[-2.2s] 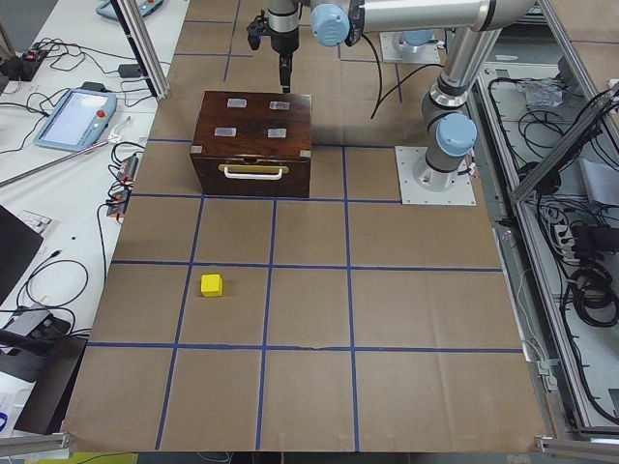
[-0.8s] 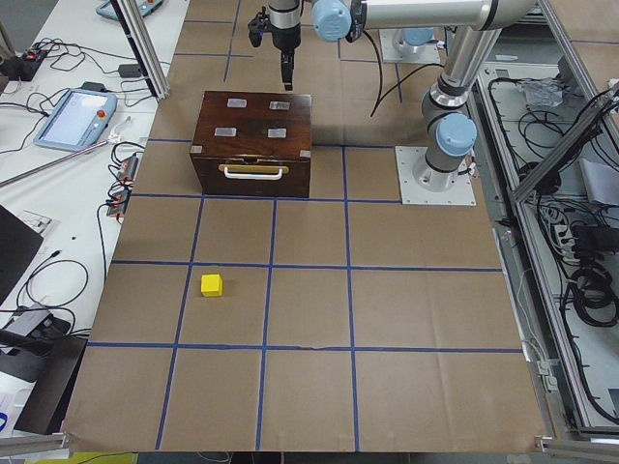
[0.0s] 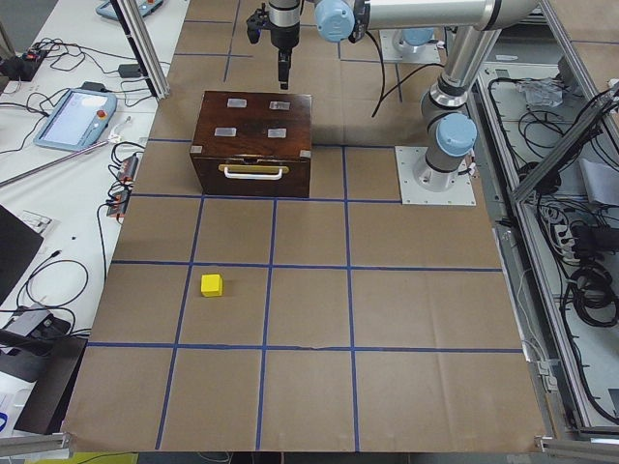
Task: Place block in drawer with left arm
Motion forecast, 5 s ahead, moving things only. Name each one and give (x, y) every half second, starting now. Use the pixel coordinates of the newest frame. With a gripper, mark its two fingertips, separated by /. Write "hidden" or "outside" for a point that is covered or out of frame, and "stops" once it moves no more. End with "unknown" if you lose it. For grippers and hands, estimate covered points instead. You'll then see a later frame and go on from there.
robot's left gripper: (284, 90)/(286, 70) (278, 112)/(279, 91) (266, 156)/(268, 132) (257, 180)/(260, 152) (256, 192)/(259, 164) (255, 197)/(257, 169) (252, 199)/(254, 171) (249, 199)/(251, 171) (250, 201)/(252, 173) (252, 203)/(253, 175) (254, 207)/(256, 180)

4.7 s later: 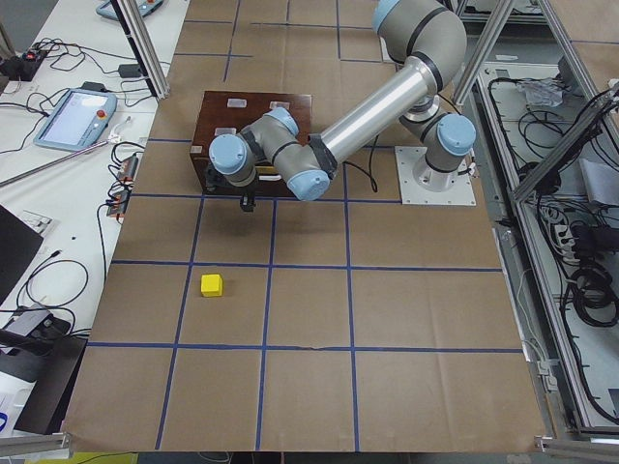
wooden drawer with white handle: (252, 153) (252, 157) (251, 163) (251, 171) (250, 177) (249, 182) (249, 187) stops
robot's left gripper: (253, 204)/(254, 177) (256, 210)/(258, 184) (259, 217)/(261, 191) (264, 227)/(265, 201) (265, 235)/(266, 209) (263, 242)/(264, 215) (262, 249)/(264, 222) (254, 253)/(256, 224) (231, 270)/(235, 239) (213, 290)/(217, 261) (207, 296)/(210, 269)

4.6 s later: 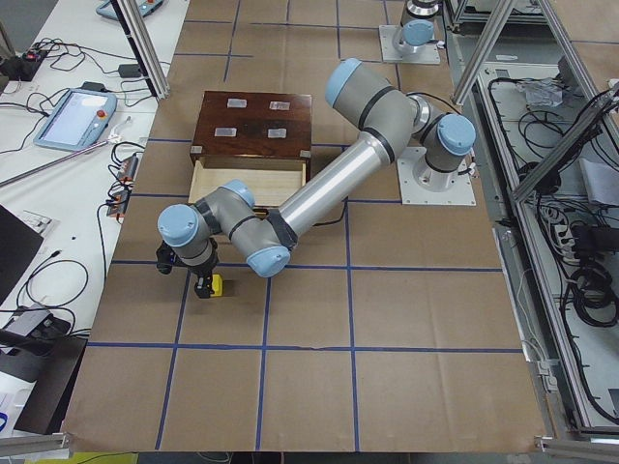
yellow block: (212, 285) (212, 285) (212, 285) (221, 259) (232, 227) (244, 198) (257, 178) (253, 183) (252, 186) stops
robot's left gripper: (211, 292)/(215, 263) (206, 297)/(209, 270) (207, 297)/(210, 274) (213, 295)/(215, 279) (218, 266)/(220, 249) (246, 203)/(248, 187) (257, 188)/(257, 173) (250, 193)/(251, 179) (248, 197)/(249, 183) stops

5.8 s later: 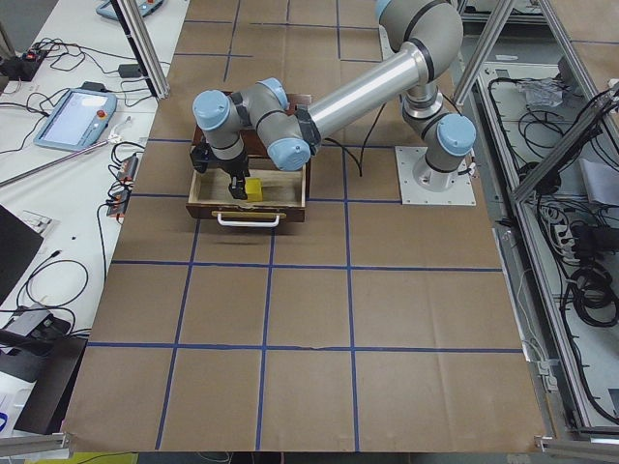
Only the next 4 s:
robot's left gripper: (245, 198)/(247, 178) (246, 183)/(249, 158) (260, 133)/(262, 111) (275, 93)/(277, 74) (279, 86)/(282, 67) stops

